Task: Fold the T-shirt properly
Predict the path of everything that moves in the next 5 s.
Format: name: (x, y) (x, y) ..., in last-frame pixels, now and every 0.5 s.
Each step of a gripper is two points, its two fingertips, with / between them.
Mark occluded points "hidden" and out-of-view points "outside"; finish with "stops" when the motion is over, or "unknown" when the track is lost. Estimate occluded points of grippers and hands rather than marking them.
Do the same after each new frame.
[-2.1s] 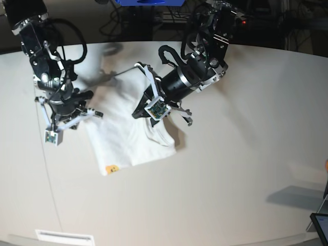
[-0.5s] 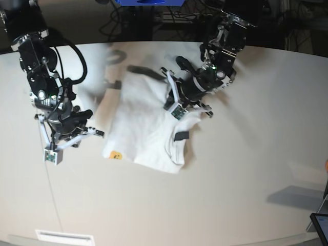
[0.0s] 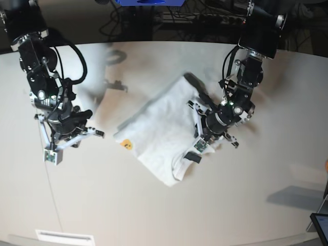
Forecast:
white T-shirt: (171, 132) (177, 143) (152, 152) (134, 151) (124, 150) (124, 150) (124, 149) (125, 146) (122, 141) (110, 132) (105, 118)
robot's left gripper: (197, 131)/(197, 131) (198, 150)/(198, 150) (169, 161)/(169, 161) (140, 162)/(139, 162) (151, 175)/(150, 175) (144, 140)/(143, 140) (136, 143)/(136, 143) (139, 131)/(139, 131) (134, 122)/(134, 122) (120, 111)/(120, 111) (117, 93)/(117, 93)
robot's right gripper: (77, 145)/(77, 145) (77, 145)/(77, 145) (73, 145)/(73, 145) (74, 145)/(74, 144) (92, 135)/(92, 135) (96, 134)/(96, 134) (92, 135)/(92, 135) (85, 122)/(84, 122) (84, 119)/(83, 119) (68, 109)/(68, 109) (65, 94)/(65, 94)

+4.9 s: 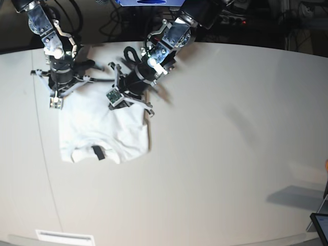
white T-shirt: (103, 121) (112, 109) (115, 104) (120, 108) (124, 109) (124, 109) (122, 105) (119, 102) (119, 101) (119, 100) (116, 98)
robot's left gripper: (115, 97)/(115, 97) (124, 85)/(124, 85) (126, 82)/(126, 82) (136, 90)/(136, 90) (139, 104)/(139, 104) (156, 100)/(155, 100) (183, 103)/(183, 103) (165, 97)/(165, 97) (140, 84)/(140, 84) (141, 77)/(141, 77) (148, 80)/(147, 79)
robot's right gripper: (65, 96)/(65, 95) (69, 86)/(69, 86) (70, 79)/(70, 79) (72, 88)/(72, 88) (75, 96)/(75, 96) (106, 95)/(106, 95) (104, 81)/(104, 81) (99, 80)/(99, 80) (95, 78)/(95, 78) (95, 77)/(94, 77) (93, 74)/(93, 74)

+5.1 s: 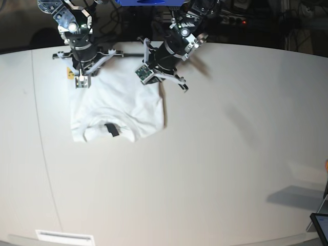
robot's left gripper: (147, 79)/(147, 79) (146, 78)/(146, 78) (147, 93)/(147, 93) (140, 118)/(140, 118) (136, 114)/(136, 114) (147, 85)/(147, 85) (162, 50)/(162, 50) (182, 28)/(182, 28) (204, 34)/(204, 34) outside (195, 3)/(195, 3)
robot's right gripper: (93, 74)/(93, 74) (93, 72)/(93, 72) (94, 79)/(94, 79) (58, 116)/(58, 115) (69, 115)/(69, 115) (93, 99)/(93, 99) (99, 56)/(99, 56) (89, 39)/(89, 39) (76, 28)/(76, 28) (59, 7)/(58, 7) (58, 19)/(57, 20)

